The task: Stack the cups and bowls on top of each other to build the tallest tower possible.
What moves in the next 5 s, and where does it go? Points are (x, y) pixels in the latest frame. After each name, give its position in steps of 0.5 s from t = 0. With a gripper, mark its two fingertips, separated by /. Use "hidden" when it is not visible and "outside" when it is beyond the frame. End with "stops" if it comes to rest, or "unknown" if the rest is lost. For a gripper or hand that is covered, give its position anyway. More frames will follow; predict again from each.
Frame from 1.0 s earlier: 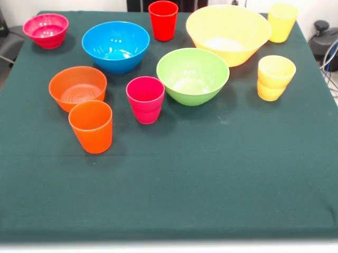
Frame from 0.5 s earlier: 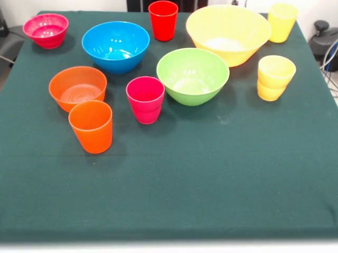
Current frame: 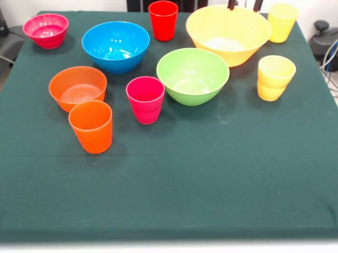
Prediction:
red robot gripper with black fingers: (231, 9)/(256, 11) (222, 23)/(246, 25) (213, 27)/(236, 30) (211, 29)/(234, 31) stops

